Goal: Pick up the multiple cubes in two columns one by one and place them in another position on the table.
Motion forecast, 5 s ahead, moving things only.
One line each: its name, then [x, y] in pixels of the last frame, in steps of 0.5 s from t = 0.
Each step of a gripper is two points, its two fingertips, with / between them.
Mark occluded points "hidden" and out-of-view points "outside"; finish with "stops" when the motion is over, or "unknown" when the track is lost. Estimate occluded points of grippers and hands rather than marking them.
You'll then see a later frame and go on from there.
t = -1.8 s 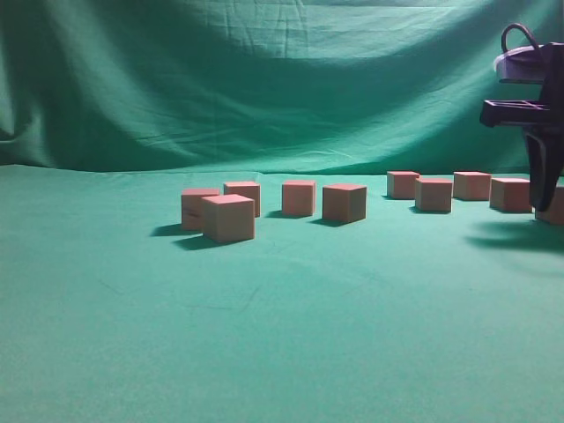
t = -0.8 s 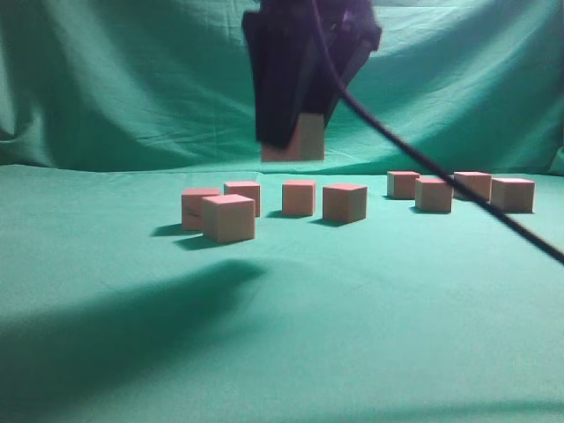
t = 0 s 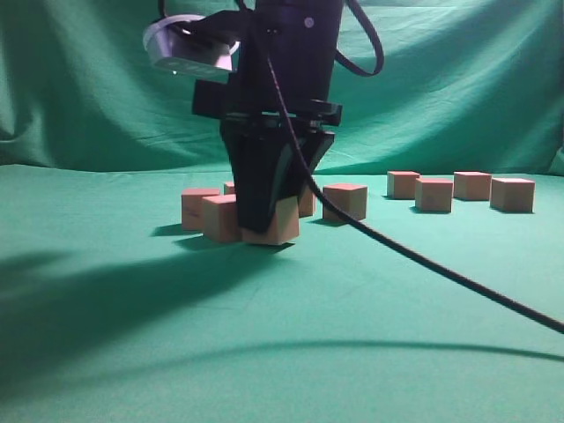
pink cube: [434, 194] [434, 194] [434, 194] [434, 194] [434, 194] [434, 194] [433, 188] [399, 86] [362, 36] [349, 117] [336, 198]
black two-finger gripper: [254, 229]/[287, 211] [252, 236]/[290, 218] [317, 153]/[371, 139] [392, 58]/[463, 49] [408, 99]/[485, 98] [405, 173]/[466, 175] [410, 187]/[451, 183] [374, 84]/[418, 78] [329, 35]/[389, 17] [316, 116]/[372, 101] [302, 197]/[355, 185]

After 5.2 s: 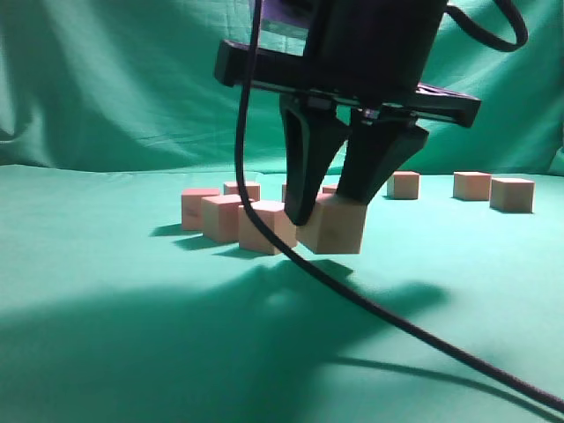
pink cube: [331, 224] [333, 234] [334, 240] stops
pink cube: [512, 195] [512, 195] [512, 195] [512, 195] [512, 195] [512, 195] [512, 195] [506, 148] [496, 77] [452, 47] [331, 132]
black two-finger gripper: [298, 223]/[349, 212] [297, 232]/[355, 223] [286, 209]/[374, 201] [345, 80]/[436, 72] [476, 51]/[530, 48] [505, 120]/[562, 122] [492, 179]/[551, 181] [487, 145]/[533, 147] [479, 72]/[523, 75] [433, 39]/[489, 48] [314, 126]/[370, 130]

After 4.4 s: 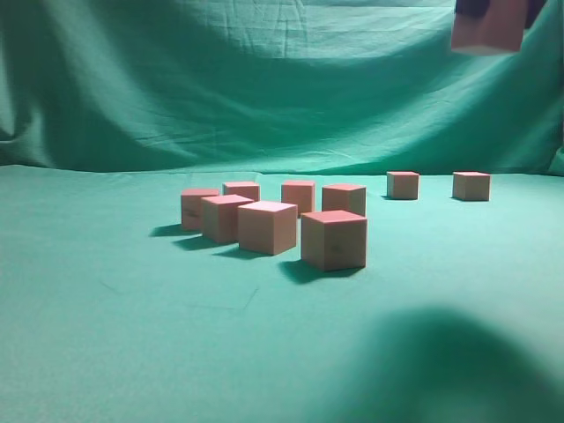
pink cube: [488, 23] [357, 107] [331, 198] [338, 236] [336, 246] [332, 253] [329, 259] stops
black two-finger gripper: [470, 15]/[525, 25] [340, 101]/[396, 107] [314, 197]/[367, 193] [321, 234]/[373, 224] [318, 181]/[373, 176] [311, 110]/[371, 113] [314, 63]/[376, 71] [345, 93]/[402, 97] [377, 123]/[427, 124] [384, 151]/[430, 151] [382, 175]/[421, 174]

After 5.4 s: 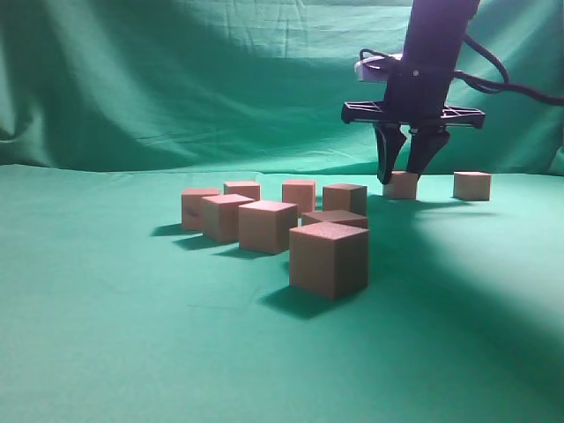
pink cube: [400, 185] [389, 53] hidden hidden [252, 113] [222, 213] [225, 233] [227, 253] [229, 268] stops
black two-finger gripper: [384, 183]/[412, 178] [373, 48]/[404, 44] outside outside [213, 106]/[277, 83] [186, 212]/[240, 190] [178, 227]/[237, 199] [171, 242]/[235, 208] [178, 201]/[246, 174] [270, 35]/[340, 38] [456, 81]/[522, 74]

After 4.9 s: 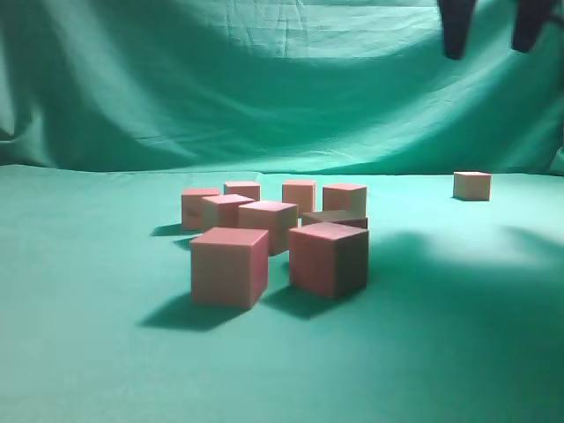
pink cube: [471, 186] [471, 186] [471, 186] hidden hidden hidden [122, 173] [123, 237] [133, 245] [136, 248] [145, 257]
black two-finger gripper: [454, 58]/[522, 50] [457, 145]/[518, 139] [442, 186]/[500, 180] outside outside outside [86, 195]/[157, 182] [91, 256]/[157, 245] [101, 263]/[165, 254] [92, 268]/[174, 255] [57, 284]/[208, 257]

